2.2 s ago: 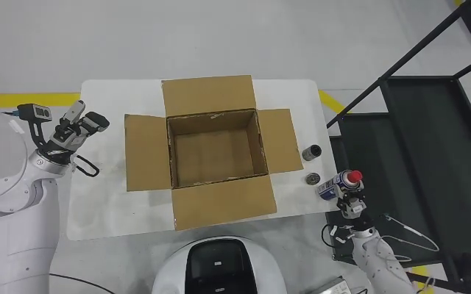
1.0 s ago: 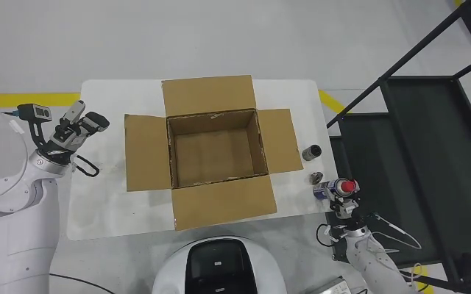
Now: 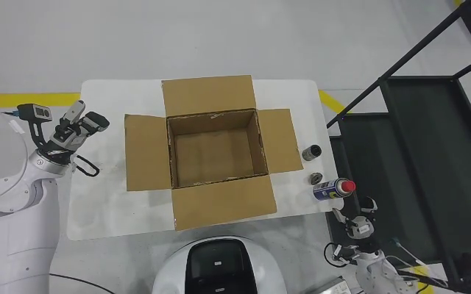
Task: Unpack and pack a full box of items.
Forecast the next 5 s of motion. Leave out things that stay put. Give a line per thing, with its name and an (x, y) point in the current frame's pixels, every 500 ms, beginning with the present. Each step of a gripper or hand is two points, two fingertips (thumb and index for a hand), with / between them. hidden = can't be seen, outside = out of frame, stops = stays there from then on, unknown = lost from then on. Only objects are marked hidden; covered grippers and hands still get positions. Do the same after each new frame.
blue spray can with red cap: (333, 189) (333, 189) (334, 188) (334, 187) (335, 185) (335, 179) (333, 171) (310, 160) (283, 156) (268, 152) (226, 143)
robot's right gripper: (332, 210)/(366, 195) (326, 203)/(356, 191) (323, 197)/(352, 187) (322, 191)/(351, 182) (327, 184)/(346, 179) (328, 183)/(342, 178) (325, 177)/(340, 165) (283, 169)/(299, 148) (268, 167)/(283, 146) (263, 166)/(275, 144) (221, 154)/(223, 131)

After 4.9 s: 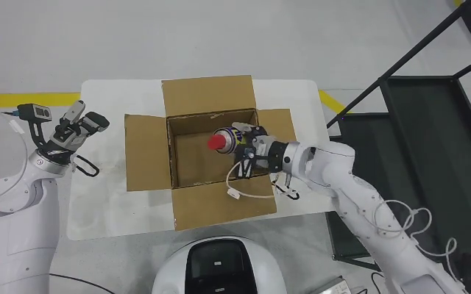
blue spray can with red cap: (230, 140) (210, 152) (212, 168) (215, 172) stops
robot's right gripper: (229, 154)/(232, 130) (217, 164)/(215, 145) (210, 180)/(209, 140) (221, 176)/(231, 126) (287, 180)/(312, 144) (290, 181)/(315, 144) (306, 189)/(332, 161) (303, 186)/(330, 166) (303, 185)/(330, 169) (308, 178)/(320, 171) (315, 171)/(318, 170)

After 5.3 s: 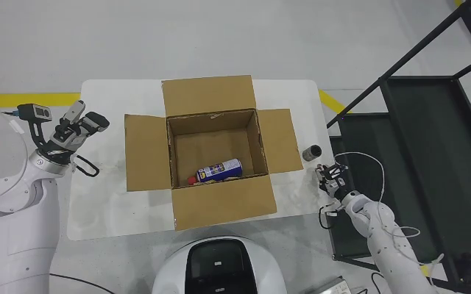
small round metal part: (321, 171) (318, 170) (316, 169) (313, 155) (274, 141) (238, 143) (227, 156) (222, 161) stops
robot's right gripper: (314, 171)/(317, 170) (312, 169)/(314, 168) (311, 173)/(313, 171) (313, 161)/(314, 159) (271, 144)/(273, 141) (228, 153)/(229, 150) (225, 158)/(234, 139) (271, 167)/(290, 126) (312, 170)/(338, 143) (304, 167)/(328, 146) (301, 162)/(324, 144)

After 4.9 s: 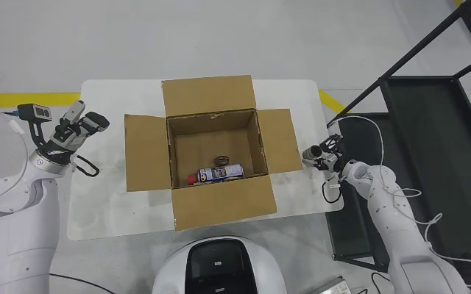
hollow metal cylinder: (312, 153) (311, 153) (318, 141) (292, 126) (255, 128) (250, 129) (226, 136) (214, 142) stops
robot's left gripper: (105, 114)/(79, 103) (105, 114)/(79, 103) (105, 114)/(79, 103) (105, 114)/(79, 103) (105, 114)/(79, 103) (105, 114)/(79, 103) (105, 114)/(79, 103) (105, 114)/(79, 103) (105, 114)/(79, 103) (104, 114)/(80, 103) (126, 130)/(116, 119)
robot's right gripper: (302, 162)/(326, 144) (302, 156)/(313, 148) (310, 144)/(317, 137) (278, 134)/(285, 121) (246, 137)/(252, 125) (246, 138)/(251, 126) (213, 144)/(215, 131) (209, 151)/(211, 139) (208, 151)/(212, 135) (201, 162)/(202, 123) (221, 175)/(220, 131)

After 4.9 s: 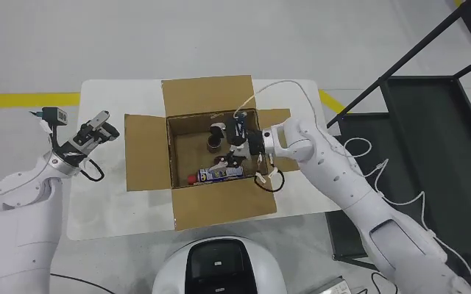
robot's left gripper: (116, 125)/(105, 113) (141, 130)/(127, 120) (175, 122)/(163, 109) (189, 132)/(193, 126) (191, 136)/(199, 135) (187, 131)/(194, 130) (183, 133)/(190, 132) (186, 135)/(194, 136) (151, 96)/(142, 90) (149, 94)/(141, 88) (140, 88)/(148, 76)
robot's right gripper: (211, 175)/(210, 130) (227, 173)/(228, 129) (249, 155)/(254, 124) (295, 139)/(303, 127) (284, 149)/(285, 139) (267, 161)/(258, 139) (239, 170)/(244, 145) (236, 173)/(238, 144) (275, 183)/(273, 162) (274, 183)/(273, 162) (278, 199)/(276, 188)

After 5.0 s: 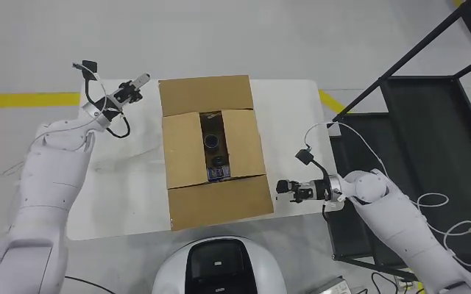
cardboard box: (214, 151) (214, 148) (212, 139) (213, 141) (214, 150) stops
robot's left gripper: (140, 88)/(148, 76) (150, 89)/(157, 73) (164, 92)/(165, 70) (163, 92)/(156, 70) (176, 111)/(168, 94) (176, 129)/(175, 117) (177, 129)/(174, 117) (156, 112)/(137, 100) (154, 112)/(133, 100) (153, 131)/(133, 117) (141, 141)/(111, 134)
robot's right gripper: (278, 199)/(276, 188) (264, 213)/(258, 203) (270, 194)/(253, 188) (271, 177)/(256, 170) (266, 165)/(257, 157) (258, 149)/(252, 146) (248, 138)/(250, 144) (242, 138)/(246, 143) stops

